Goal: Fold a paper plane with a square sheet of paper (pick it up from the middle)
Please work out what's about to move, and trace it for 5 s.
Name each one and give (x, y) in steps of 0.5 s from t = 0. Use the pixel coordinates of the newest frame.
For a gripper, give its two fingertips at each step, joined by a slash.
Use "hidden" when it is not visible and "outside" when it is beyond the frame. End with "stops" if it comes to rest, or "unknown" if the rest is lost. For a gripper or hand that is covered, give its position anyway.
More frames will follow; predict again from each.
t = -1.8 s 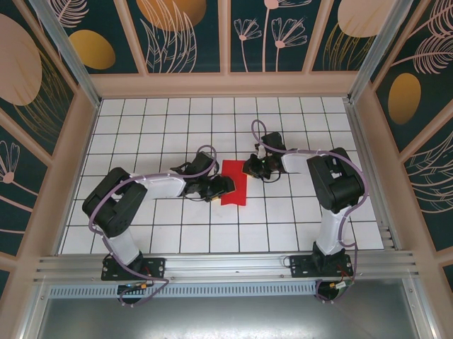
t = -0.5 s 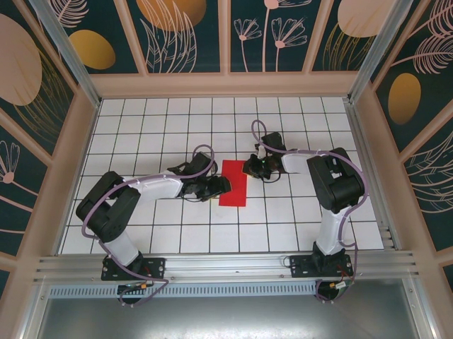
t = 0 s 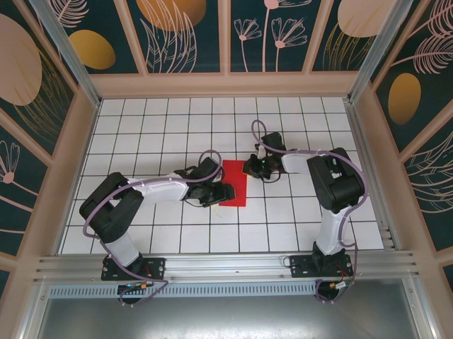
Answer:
robot's left gripper: (218, 201)/(231, 197) (221, 200)/(235, 196) (224, 197)/(236, 194) (201, 185)/(217, 177) (179, 191)/(197, 178) (178, 191)/(197, 179) (180, 192)/(198, 179) (183, 191)/(201, 178) stops
robot's right gripper: (244, 172)/(245, 172) (244, 172)/(245, 172) (244, 172)/(245, 172) (229, 165)/(239, 165) (220, 190)/(237, 184) (224, 196)/(239, 191) (227, 194)/(240, 190) (227, 194)/(240, 190) (227, 194)/(241, 190) (227, 193)/(240, 190) (229, 195)/(246, 189)

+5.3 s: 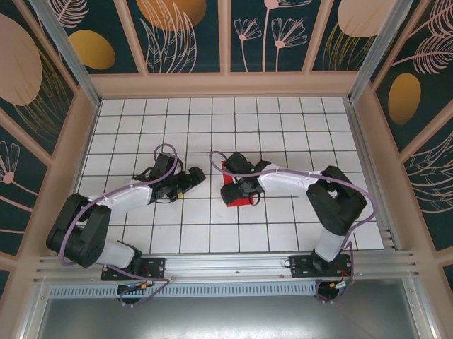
robot's left gripper: (184, 191)/(202, 178) (185, 191)/(202, 178) (187, 190)/(204, 178) (200, 185)/(214, 174) (209, 185)/(221, 175) (211, 186)/(223, 176) (211, 184)/(223, 174) (221, 194)/(231, 185) (222, 197)/(233, 189) stops
robot's right gripper: (228, 197)/(246, 190) (230, 200)/(246, 194) (235, 196)/(246, 193) (234, 194)/(246, 193) (234, 193)/(246, 193) (235, 192)/(247, 193) (236, 191)/(247, 192) (239, 188)/(248, 191) stops

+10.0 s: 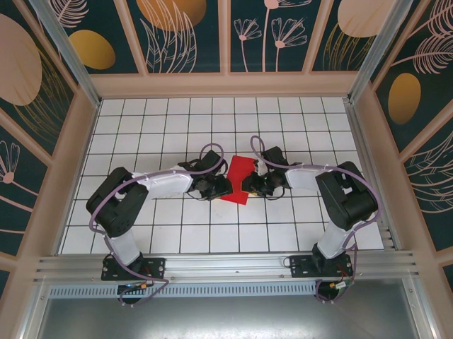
red folded paper sheet: (239, 179) (239, 179) (239, 179) (237, 179) (230, 178) (224, 179) stops
robot's left gripper: (220, 195)/(229, 192) (227, 190)/(236, 187) (228, 186)/(235, 184) (224, 192)/(228, 190) (215, 189)/(216, 189) (212, 194)/(212, 193) (215, 193)/(218, 190) (224, 185)/(230, 181) stops
robot's right gripper: (243, 191)/(248, 192) (243, 191)/(248, 192) (243, 190)/(248, 192) (243, 188)/(248, 189) (237, 168)/(242, 170) (234, 171)/(238, 172) (233, 171)/(236, 172) (233, 171)/(236, 172) (235, 166)/(241, 168) (236, 174)/(244, 178) (234, 177)/(239, 179)

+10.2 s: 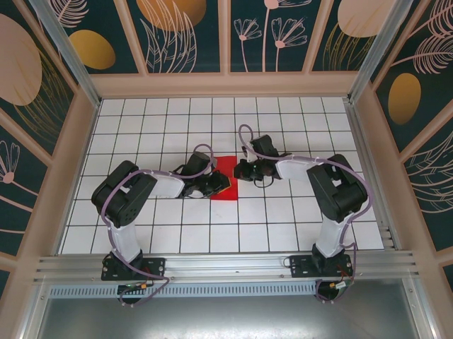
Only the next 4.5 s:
robot's right gripper: (234, 175)/(234, 175) (235, 178)/(235, 178) (235, 178)/(235, 178) (235, 178)/(235, 178) (230, 172)/(230, 172) (227, 187)/(227, 187) (228, 191)/(228, 191) (229, 192)/(229, 192) (235, 199)/(235, 199) (234, 194)/(234, 194)

